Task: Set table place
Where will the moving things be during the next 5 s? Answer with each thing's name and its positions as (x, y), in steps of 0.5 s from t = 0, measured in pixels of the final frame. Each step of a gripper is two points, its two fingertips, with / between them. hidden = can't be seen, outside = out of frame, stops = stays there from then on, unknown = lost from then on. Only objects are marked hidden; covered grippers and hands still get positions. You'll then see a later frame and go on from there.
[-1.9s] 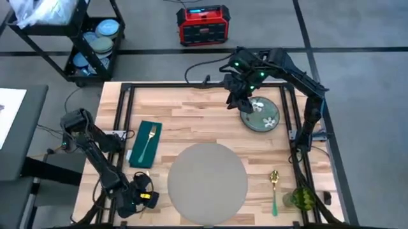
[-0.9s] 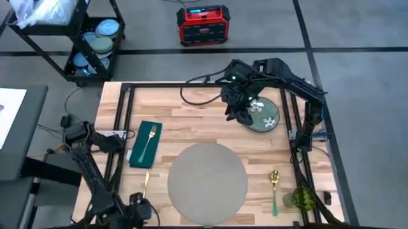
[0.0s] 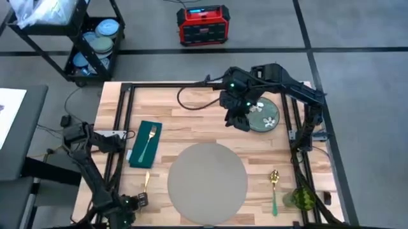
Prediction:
gold knife: (145, 194) (145, 194) (145, 194) (145, 194) (144, 190) (144, 190) (148, 189) (153, 189) (158, 194) (178, 183) (202, 172)
round gray placemat: (208, 184) (208, 184) (208, 184) (208, 184) (208, 184) (208, 184) (208, 184) (208, 184) (208, 184) (210, 182) (212, 176)
left gripper: (136, 204)/(146, 205) (137, 207)/(147, 209) (139, 207)/(146, 208) (140, 207)/(145, 208) (140, 204)/(143, 205) (139, 203)/(143, 204) (144, 203)/(148, 204) (149, 204)/(153, 204) (155, 206)/(159, 207) (175, 193)/(179, 194) (200, 182)/(203, 183)
right gripper: (226, 126)/(247, 132) (226, 128)/(248, 134) (226, 129)/(248, 135) (226, 129)/(249, 135) (226, 130)/(250, 135) (226, 130)/(250, 135) (227, 130)/(250, 135) (227, 130)/(251, 135) (234, 121)/(261, 128) (249, 98)/(277, 111) (254, 88)/(283, 103)

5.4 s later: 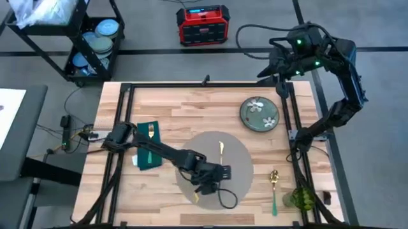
gold knife: (221, 164) (229, 175) (229, 170) stops
left gripper: (219, 175)/(223, 176) (224, 184)/(228, 185) (226, 181)/(230, 182) (228, 177)/(232, 178) (229, 177)/(233, 178) (228, 176)/(233, 177) (225, 173)/(234, 174) (210, 168)/(219, 170) (198, 163)/(208, 165) (194, 158)/(203, 160) (189, 153)/(199, 154)
right gripper: (257, 83)/(285, 99) (257, 83)/(284, 99) (256, 88)/(284, 103) (255, 92)/(285, 106) (255, 93)/(285, 108) (254, 94)/(286, 109) (254, 94)/(286, 109) (259, 104)/(277, 114) (265, 120)/(274, 127) (271, 147)/(281, 154) (277, 174)/(288, 181)

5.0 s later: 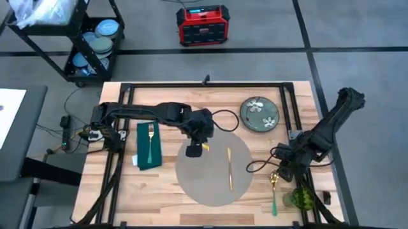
gold spoon with green handle: (274, 192) (274, 192) (273, 192) (272, 192) (275, 194) (268, 189) (252, 178) (239, 170) (238, 172) (237, 167) (237, 166)
left gripper: (189, 153)/(199, 154) (189, 152)/(199, 152) (188, 152)/(198, 153) (188, 152)/(197, 153) (187, 152)/(197, 153) (185, 155)/(194, 156) (183, 160)/(192, 160) (182, 163)/(191, 163) (183, 163)/(192, 163) (184, 163)/(193, 163) (193, 158)/(202, 157)
right gripper: (277, 174)/(288, 181) (272, 175)/(282, 180) (271, 177)/(279, 181) (271, 179)/(277, 182) (270, 180)/(276, 183) (262, 174)/(267, 176) (248, 161)/(254, 164) (237, 151)/(242, 154) (235, 152)/(240, 155) (233, 146)/(244, 152) (236, 140)/(246, 146)

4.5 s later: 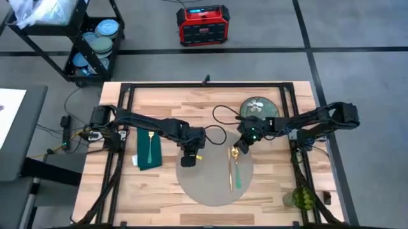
green plate with white flowers: (259, 114) (259, 114) (259, 114) (259, 114) (259, 114) (250, 113) (239, 111) (228, 110) stops
left gripper: (184, 163)/(193, 163) (193, 158)/(202, 157) (203, 152)/(212, 150) (212, 105)/(218, 99) (213, 96)/(222, 92) (206, 97)/(215, 94) (199, 97)/(206, 95) (191, 97)/(197, 96) (192, 100)/(198, 99) (195, 103)/(201, 101) (198, 106)/(204, 103)
right gripper: (233, 146)/(244, 152) (236, 140)/(246, 146) (239, 134)/(249, 140) (259, 116)/(264, 123) (262, 107)/(263, 115) (246, 108)/(248, 115) (227, 111)/(230, 117) (208, 114)/(213, 119) (213, 111)/(217, 116) (223, 106)/(228, 113) (234, 102)/(238, 109)

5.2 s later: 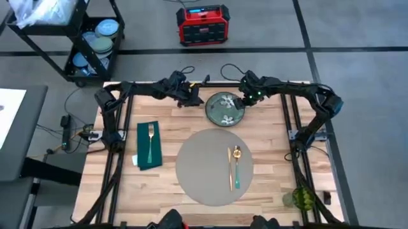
green plate with white flowers: (225, 109) (225, 109) (224, 109) (221, 110) (219, 111) (217, 112) (216, 113) (218, 117) (215, 124) (208, 134) (202, 144)
left gripper: (198, 106)/(204, 102) (199, 102)/(204, 98) (205, 107)/(209, 104) (202, 106)/(207, 103) (194, 103)/(199, 100) (200, 108)/(204, 106) (203, 112)/(207, 110) (205, 114)/(208, 112) (201, 121)/(205, 119) (194, 133)/(197, 131) (186, 144)/(189, 142)
right gripper: (234, 102)/(238, 109) (237, 96)/(240, 104) (233, 102)/(237, 109) (231, 103)/(234, 109) (230, 104)/(233, 110) (229, 105)/(232, 110) (228, 105)/(232, 112) (223, 106)/(228, 113) (225, 105)/(230, 113) (233, 105)/(239, 112) (241, 104)/(247, 111)

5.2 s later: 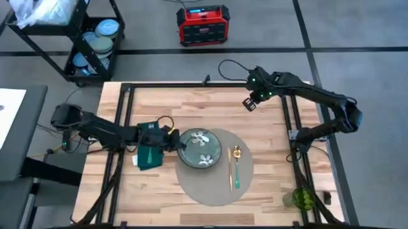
gold knife: (230, 169) (230, 169) (229, 169) (229, 169) (228, 169) (224, 168) (219, 167) stops
gold spoon with green handle: (237, 166) (237, 166) (237, 166) (236, 165) (234, 165) (231, 165) (226, 165) stops
green plate with white flowers: (199, 148) (202, 158) (204, 165) (202, 165) (200, 165) (197, 163) (194, 160) stops
round gray placemat: (214, 167) (214, 167) (214, 167) (213, 167) (212, 166) (209, 165) (205, 163) stops
left gripper: (183, 149)/(186, 146) (187, 157)/(190, 155) (189, 162)/(192, 160) (187, 163)/(190, 161) (185, 164)/(188, 159) (184, 160)/(188, 154) (182, 155)/(188, 149) (176, 153)/(182, 146) (165, 150)/(169, 142) (162, 151)/(166, 143) (166, 156)/(170, 148)
right gripper: (244, 104)/(251, 111) (245, 105)/(251, 112) (245, 106)/(251, 113) (245, 107)/(251, 114) (245, 108)/(251, 115) (245, 109)/(251, 116) (244, 111)/(251, 117) (244, 113)/(251, 120) (244, 119)/(252, 125) (245, 124)/(252, 129) (245, 125)/(252, 130)

